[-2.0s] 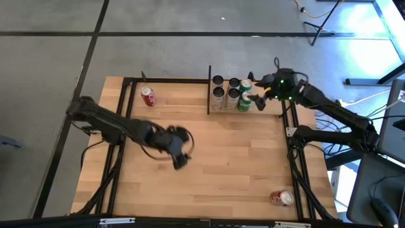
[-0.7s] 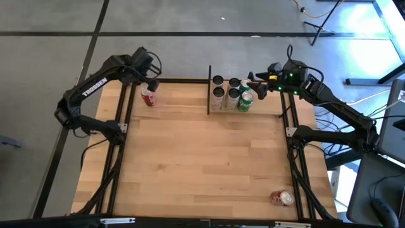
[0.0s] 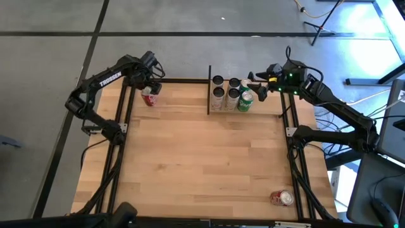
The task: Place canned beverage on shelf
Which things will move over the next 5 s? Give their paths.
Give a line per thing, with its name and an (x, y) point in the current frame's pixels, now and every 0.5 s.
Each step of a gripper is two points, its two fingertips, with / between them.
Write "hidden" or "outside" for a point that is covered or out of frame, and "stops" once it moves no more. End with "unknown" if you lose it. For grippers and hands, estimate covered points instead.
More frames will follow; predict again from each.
red soda can: (149, 96) (149, 96) (164, 104) (188, 133) (201, 153) (204, 158) stops
robot's left gripper: (141, 89)/(154, 93) (143, 92)/(154, 97) (160, 97)/(164, 105) (184, 122)/(186, 133) (202, 146)/(203, 157) (205, 149)/(206, 162) (202, 144)/(201, 160) (184, 150)/(186, 165) (195, 154)/(198, 167) (191, 146)/(196, 158) (182, 151)/(185, 164)
robot's right gripper: (248, 84)/(256, 75) (248, 84)/(256, 75) (242, 96)/(247, 87) (240, 129)/(241, 115) (245, 144)/(245, 130) (242, 143)/(241, 129) (237, 145)/(236, 131) (220, 153)/(222, 139) (212, 154)/(217, 142) (214, 163)/(217, 150) (203, 162)/(205, 147)

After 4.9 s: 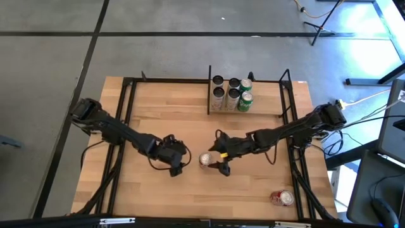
red soda can: (206, 160) (204, 163) (206, 162) (208, 162) (209, 163) (207, 163) (202, 159) (197, 154) (197, 152) (193, 154) (190, 155)
robot's left gripper: (182, 150)/(185, 164) (181, 153)/(184, 167) (181, 154)/(183, 168) (182, 155)/(184, 168) (183, 156)/(186, 170) (184, 156)/(187, 170) (185, 158)/(187, 171) (183, 154)/(185, 168) (184, 151)/(186, 164) (184, 151)/(186, 164) (180, 154)/(183, 167)
robot's right gripper: (208, 165)/(209, 151) (200, 167)/(202, 153) (201, 166)/(204, 151) (202, 166)/(205, 151) (216, 166)/(214, 151) (215, 167)/(210, 154) (207, 168)/(205, 157) (198, 162)/(200, 151) (198, 159)/(200, 147) (194, 162)/(197, 151) (190, 166)/(191, 154)

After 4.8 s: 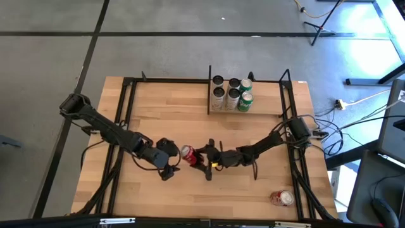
robot's left gripper: (177, 157)/(180, 170) (185, 152)/(187, 165) (184, 152)/(184, 165) (171, 162)/(172, 175) (178, 159)/(179, 162) (183, 159)/(184, 159) (179, 160)/(179, 160) (176, 164)/(176, 164) (174, 167)/(174, 167) (183, 174)/(183, 174) (193, 173)/(193, 173)
robot's right gripper: (190, 163)/(192, 152) (190, 166)/(191, 155) (190, 164)/(191, 153) (189, 163)/(191, 152) (189, 164)/(191, 153) (188, 165)/(190, 154) (189, 163)/(191, 152) (188, 166)/(191, 152) (195, 168)/(197, 151) (206, 162)/(209, 146) (198, 152)/(204, 137)

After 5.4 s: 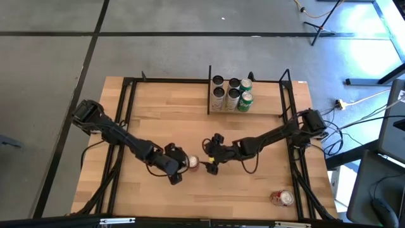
red soda can: (193, 163) (194, 164) (196, 163) (190, 173) (190, 173) (190, 173) (190, 173) (193, 169) (210, 147) (244, 111) (273, 90)
robot's left gripper: (186, 166)/(186, 166) (183, 172)/(183, 172) (189, 167)/(189, 167) (187, 160)/(187, 160) (174, 163)/(174, 164) (171, 167)/(171, 167) (171, 167)/(171, 167) (169, 167)/(169, 167) (167, 166)/(167, 166) (172, 153)/(172, 154) (178, 135)/(178, 135)
robot's right gripper: (200, 162)/(204, 147) (206, 163)/(210, 147) (198, 157)/(203, 142) (202, 169)/(204, 153) (194, 177)/(193, 160) (189, 181)/(188, 164) (188, 182)/(187, 165) (186, 180)/(186, 168) (203, 158)/(204, 146) (235, 116)/(239, 106) (267, 88)/(275, 81)

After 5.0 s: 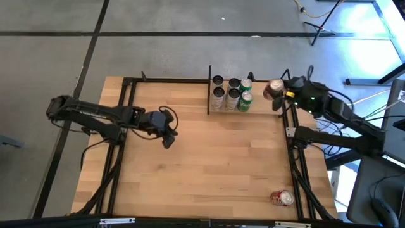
red soda can: (273, 90) (267, 88) (264, 91) (261, 91) stops
robot's left gripper: (178, 135)/(178, 135) (179, 123)/(179, 123) (179, 120)/(179, 120) (179, 120)/(179, 120) (179, 120)/(179, 120) (179, 119)/(179, 119) (180, 127)/(180, 128) (180, 137)/(180, 137) stops
robot's right gripper: (267, 88)/(275, 81) (263, 84)/(271, 80) (259, 85)/(267, 82) (256, 87)/(264, 84) (254, 88)/(265, 83) (259, 79)/(268, 73) (250, 99)/(253, 89) (255, 151)/(260, 143) (271, 191)/(280, 182) (283, 201)/(294, 192) (278, 203)/(291, 193)

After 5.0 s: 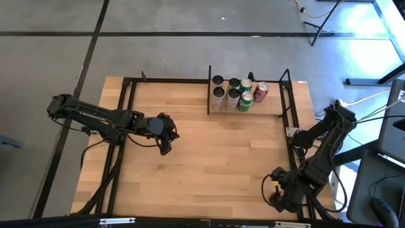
red soda can: hidden (282, 198) hidden hidden hidden (254, 117) (261, 105) stops
robot's left gripper: (180, 137)/(180, 137) (179, 139)/(179, 139) (179, 139)/(179, 140) (179, 139)/(179, 140) (179, 139)/(179, 140) (178, 141)/(178, 141) (175, 134)/(175, 134) (175, 129)/(175, 129) stops
robot's right gripper: (278, 203)/(291, 193) (280, 202)/(293, 192) (277, 204)/(289, 194) (279, 203)/(287, 194) (259, 161)/(266, 151) (255, 124)/(260, 113) (262, 109)/(266, 100) (265, 107)/(270, 98) (261, 106)/(266, 97) (260, 108)/(265, 97) (261, 106)/(267, 94)

